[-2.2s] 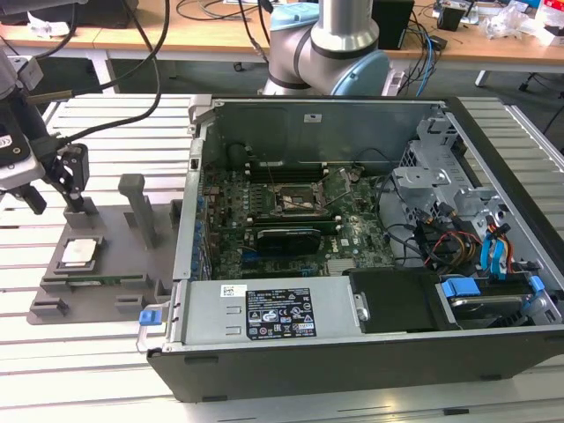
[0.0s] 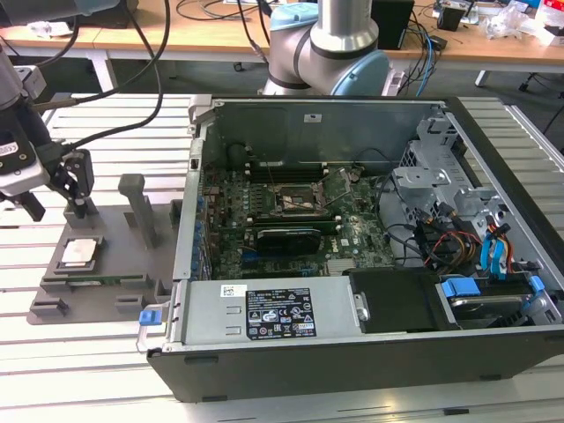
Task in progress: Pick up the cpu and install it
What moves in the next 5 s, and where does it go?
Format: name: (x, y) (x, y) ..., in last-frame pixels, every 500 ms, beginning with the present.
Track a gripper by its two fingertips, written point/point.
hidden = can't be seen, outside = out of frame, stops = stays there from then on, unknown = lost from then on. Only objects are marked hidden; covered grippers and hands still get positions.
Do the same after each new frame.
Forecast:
gripper: (84, 216)/(46, 218) (85, 217)/(47, 220) (86, 219)/(48, 221) (87, 221)/(49, 223) (88, 222)/(50, 224) (89, 224)/(51, 226) (90, 225)/(53, 228) (91, 227)/(53, 229) (92, 228)/(55, 231) stops

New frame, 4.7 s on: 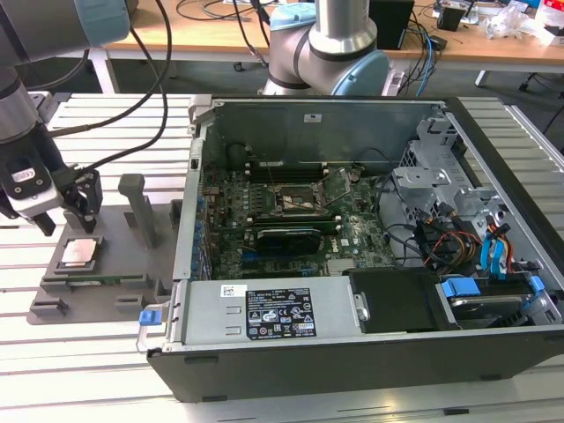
gripper: (93, 230)/(56, 233) (93, 231)/(57, 234) (94, 233)/(58, 235) (95, 234)/(59, 237) (96, 236)/(60, 238) (97, 237)/(61, 240) (98, 239)/(62, 241) (99, 240)/(63, 243) (99, 242)/(64, 244) stops

